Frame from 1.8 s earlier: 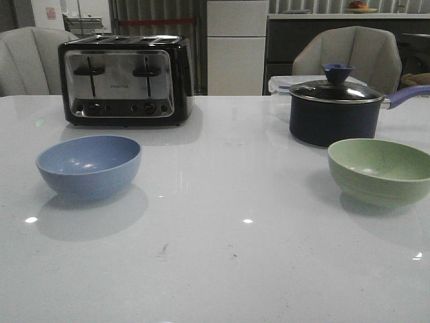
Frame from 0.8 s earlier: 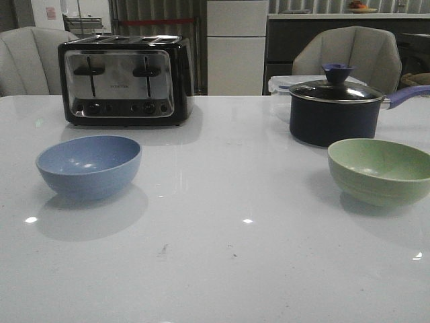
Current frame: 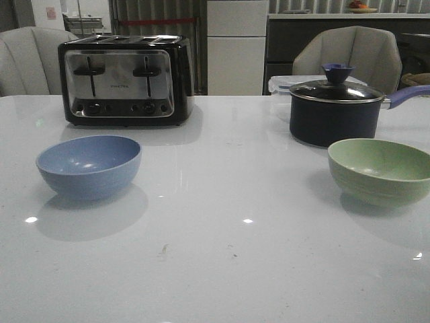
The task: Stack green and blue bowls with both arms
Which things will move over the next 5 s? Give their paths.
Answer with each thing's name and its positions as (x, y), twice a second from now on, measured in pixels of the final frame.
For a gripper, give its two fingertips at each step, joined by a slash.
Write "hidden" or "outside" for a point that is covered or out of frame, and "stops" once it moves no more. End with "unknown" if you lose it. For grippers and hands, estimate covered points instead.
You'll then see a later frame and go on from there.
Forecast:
green bowl: (381, 172) (381, 172) (381, 172) (381, 172) (381, 172) (380, 172) (300, 167) (232, 173) (217, 214) stops
robot's right gripper: outside outside outside outside (412, 163)/outside (413, 171)/outside (390, 155)/(403, 155) (252, 153)/(264, 151) (248, 199)/(260, 195) (242, 133)/(270, 126) (375, 98)/(406, 83)

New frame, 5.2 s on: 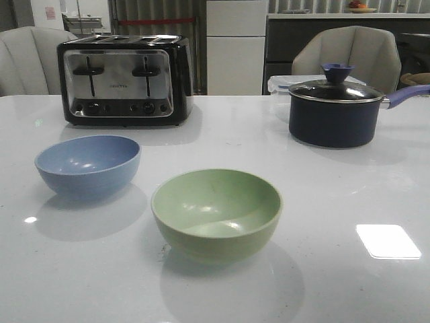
blue bowl: (89, 167) (89, 167) (89, 167) (89, 167) (93, 168) (103, 117) (168, 116) (214, 164) (217, 193) (217, 198) (217, 198)
robot's left gripper: outside outside outside/(35, 130) (45, 153)/(83, 160) (60, 167)/(77, 171) (54, 118)/(63, 120) (143, 99)/(152, 100) (178, 157)/(186, 159) (178, 183)/(194, 187) (154, 112)/(183, 118) outside/(24, 41)

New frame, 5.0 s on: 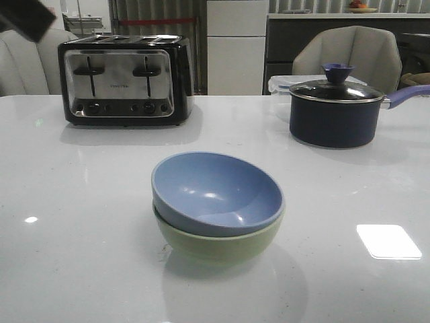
robot's left gripper: (2, 33)/(31, 43) outside outside outside outside outside outside stops

